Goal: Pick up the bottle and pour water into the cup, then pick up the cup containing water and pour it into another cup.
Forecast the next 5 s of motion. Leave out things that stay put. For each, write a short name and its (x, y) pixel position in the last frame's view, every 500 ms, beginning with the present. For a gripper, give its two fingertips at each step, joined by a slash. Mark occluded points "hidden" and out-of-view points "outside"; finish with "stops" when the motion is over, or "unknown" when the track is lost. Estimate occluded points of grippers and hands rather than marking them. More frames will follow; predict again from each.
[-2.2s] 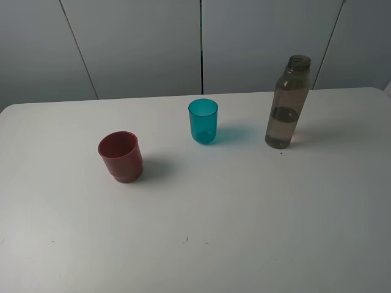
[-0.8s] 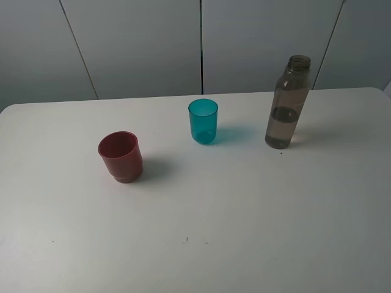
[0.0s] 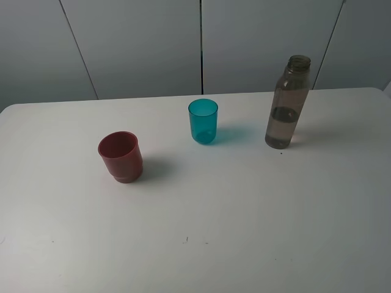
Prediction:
smoky transparent bottle: (288, 103) (288, 103) (288, 103) (288, 103) (288, 103) (288, 103) (288, 103) (288, 103) (288, 103) (290, 101) (283, 87)
black robot gripper: outside outside (313, 151)/(299, 131) (302, 146)/(290, 126) (287, 139)/(278, 120) (272, 132)/(266, 114) (268, 130)/(263, 113) (265, 127)/(262, 110) (263, 125)/(264, 108) (262, 123)/(267, 107) (258, 112)/(262, 96)

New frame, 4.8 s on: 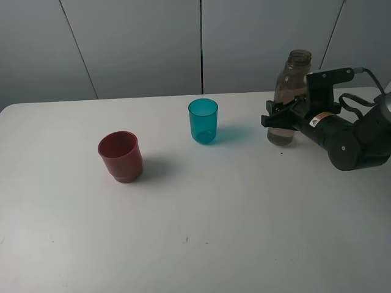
smoky transparent bottle: (290, 98) (270, 66) (254, 64) (247, 63) (244, 65) (245, 66) (246, 66) (248, 64) stops
black robot gripper: (262, 122)/(267, 105) (248, 93)/(251, 77) (239, 97)/(238, 77) (241, 101)/(236, 79) (244, 105)/(238, 84) (249, 106)/(243, 88) (256, 107)/(248, 91) (259, 106)/(250, 91) (261, 103)/(251, 89) stops

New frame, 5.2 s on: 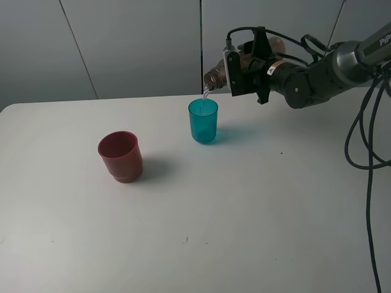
smoky transparent bottle: (246, 62) (246, 61) (247, 59) (248, 58) (247, 57) (245, 57) (243, 57) (242, 61) (245, 68) (274, 64) (290, 73)
black robot gripper: (263, 103)/(252, 89) (264, 100)/(253, 88) (267, 98)/(255, 87) (269, 96)/(256, 86) (270, 95)/(256, 85) (269, 93)/(255, 85) (266, 93)/(254, 85) (258, 100)/(248, 88) (246, 108)/(240, 88) (257, 93)/(257, 76) (268, 94)/(270, 81)

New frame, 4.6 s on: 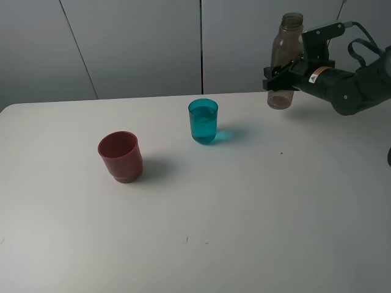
smoky transparent bottle: (286, 62) (291, 77) (290, 81) stops
black robot gripper: (263, 85)/(265, 71) (269, 96)/(271, 84) (269, 97)/(268, 86) (276, 112)/(269, 100) (285, 157)/(266, 141) (256, 155)/(239, 139) (227, 153)/(211, 136) (206, 151)/(192, 134) (201, 149)/(188, 132) (197, 147)/(184, 129) (195, 144)/(183, 127)

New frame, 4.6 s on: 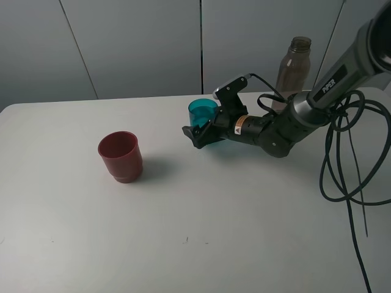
teal transparent cup: (203, 121) (203, 121) (204, 120) (196, 112) (183, 99) (167, 86) (149, 83) (136, 88) (126, 89) (120, 88) (118, 89)
black robot gripper: (196, 146)/(183, 129) (194, 144)/(183, 126) (192, 142)/(184, 124) (184, 134)/(176, 115) (171, 122)/(163, 103) (155, 110)/(148, 90) (139, 112)/(130, 91) (133, 122)/(119, 100) (134, 129)/(116, 106) (140, 130)/(122, 110) (145, 129)/(126, 112)

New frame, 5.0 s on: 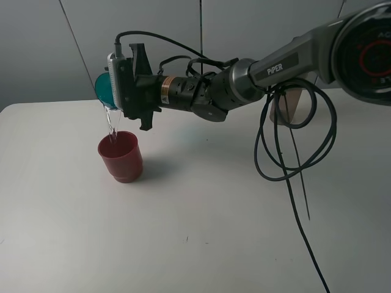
teal transparent cup: (118, 89) (117, 88) (117, 87) (113, 87) (111, 86) (114, 83) (142, 55) (199, 78) (248, 104) (252, 116) (248, 120)
black robot gripper: (145, 129)/(126, 112) (149, 123)/(130, 110) (153, 118)/(134, 108) (159, 111)/(135, 104) (160, 110)/(135, 99) (147, 119)/(126, 103) (137, 94)/(128, 69) (182, 105)/(178, 84) (227, 125)/(225, 105) (232, 135)/(231, 117) (227, 139)/(227, 121)

